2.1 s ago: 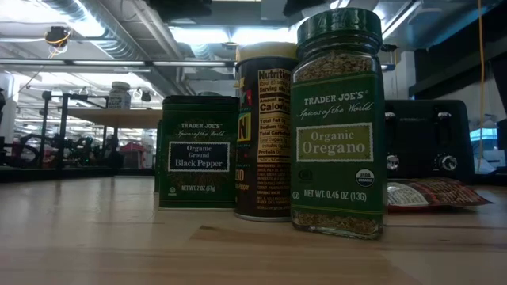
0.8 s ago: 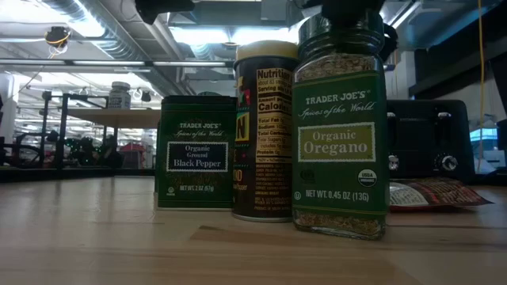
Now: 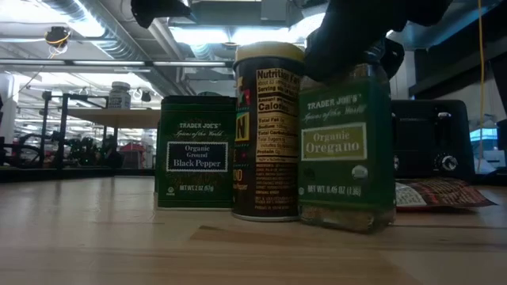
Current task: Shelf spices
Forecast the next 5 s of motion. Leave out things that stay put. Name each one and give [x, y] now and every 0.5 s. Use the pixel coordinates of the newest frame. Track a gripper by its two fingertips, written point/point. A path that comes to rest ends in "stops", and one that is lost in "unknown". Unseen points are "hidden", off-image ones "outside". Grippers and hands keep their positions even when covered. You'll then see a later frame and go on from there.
green oregano jar: [348, 123] [310, 100] [272, 78] [234, 55] [232, 69] [229, 83] [228, 87] [228, 87] [230, 87] [231, 87] hidden
robot's left gripper: [191, 12]/outside [188, 8]/outside [178, 6]/outside outside [182, 3]/outside [184, 12]/outside [195, 5]/outside [219, 31]/[225, 27] [232, 67]/[234, 67] [235, 73]/[236, 70] [229, 69]/[232, 67]
robot's right gripper: [309, 51]/[312, 93] outside outside [224, 28]/[223, 34] [221, 62]/[220, 65] [215, 61]/[216, 64] outside/[248, 1] outside outside stops

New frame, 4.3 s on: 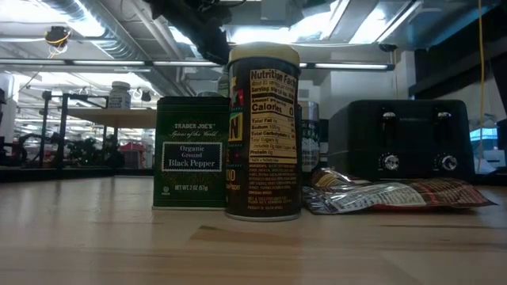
green oregano jar: [231, 87] hidden hidden hidden hidden hidden hidden hidden hidden hidden [199, 93]
robot's left gripper: [236, 72]/[238, 69] [232, 74]/[235, 72] [219, 74]/[220, 73] [210, 90]/[207, 92] [205, 97]/[201, 97] [208, 100]/[202, 102] [211, 108]/[205, 110] [210, 107]/[206, 108] [211, 105]/[208, 106] [210, 110]/[207, 112] [211, 91]/[212, 92]
robot's right gripper: outside outside outside outside outside/[270, 1] stops

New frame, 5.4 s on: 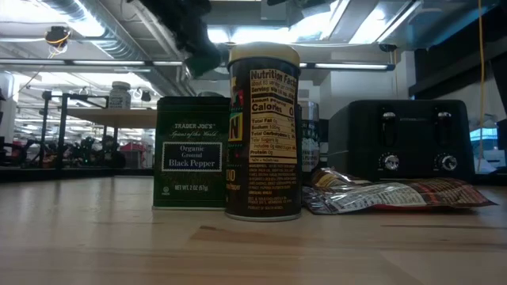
green oregano jar: [204, 61] [193, 67] [183, 74] [179, 81] [175, 88] [175, 88] [174, 88] [173, 88] [173, 88] [172, 88] [169, 88]
robot's left gripper: [214, 61]/[218, 58] [206, 69]/[213, 66] [186, 75]/[195, 73] [183, 84]/[193, 83] [176, 89]/[186, 86] [174, 94]/[185, 91] [168, 78]/[180, 76] [156, 68]/[169, 66] [142, 49]/[154, 46] [121, 44]/[134, 42] [120, 42]/[133, 39]
robot's right gripper: outside outside outside outside outside outside outside outside/[250, 9] [210, 29]/[213, 38] [177, 79]/[188, 79] [178, 79]/[191, 77]

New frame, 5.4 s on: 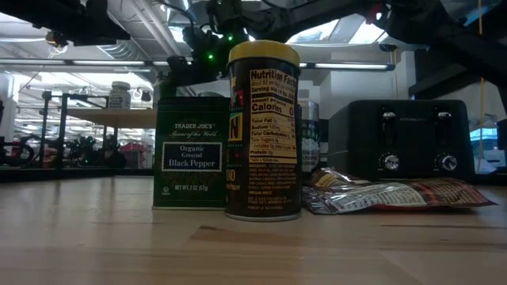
robot's left gripper: [120, 43]/[133, 39] [120, 43]/[133, 40] [120, 44]/[133, 39] [136, 46]/[146, 41] [167, 69]/[177, 69] [172, 96]/[185, 98] [169, 98]/[184, 100] [178, 93]/[192, 91] [181, 77]/[195, 74] [175, 44]/[188, 44] [171, 62]/[182, 63]
robot's right gripper: [175, 79]/[190, 78] [176, 86]/[190, 84] [179, 89]/[193, 88] [206, 21]/[219, 18] outside outside outside outside outside [250, 0]/outside [265, 23]/[272, 21]

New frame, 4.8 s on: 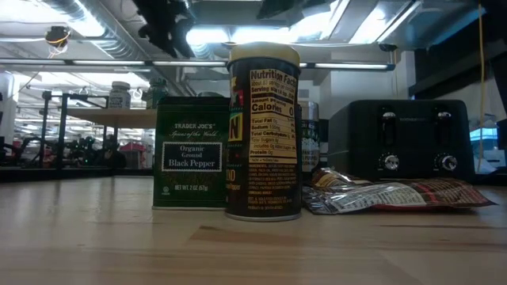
green oregano jar: [158, 93] [158, 93] [158, 93] [158, 93] [158, 93] [156, 93] [146, 92] [143, 91] stops
robot's left gripper: [176, 58]/[188, 59] [154, 63]/[166, 64] [156, 77]/[167, 76] [155, 81]/[165, 81] [155, 88]/[166, 87] [154, 87]/[164, 86] [142, 83]/[155, 85] [139, 82]/[152, 84] [139, 84]/[152, 86] [137, 85]/[153, 88] [154, 71]/[168, 71]
robot's right gripper: [260, 16]/[268, 15] [268, 26]/[273, 23] [271, 28]/[271, 30] [276, 29]/[275, 32] [276, 28]/[274, 31] [275, 27]/[274, 30] [274, 22]/[272, 26] stops

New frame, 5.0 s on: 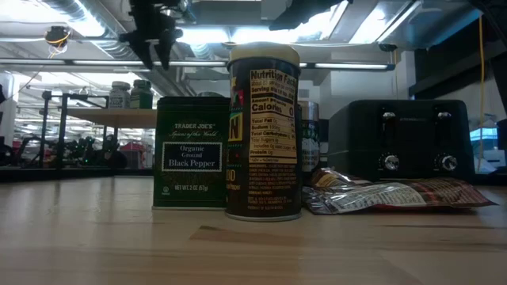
robot's left gripper: [154, 71]/[168, 71] [159, 92]/[170, 95] [154, 98]/[166, 102] [151, 99]/[163, 103] [152, 99]/[165, 103] [154, 98]/[168, 102] [166, 81]/[179, 85] [146, 88]/[159, 91] [141, 90]/[154, 94] [159, 85]/[171, 87] [154, 71]/[167, 74]

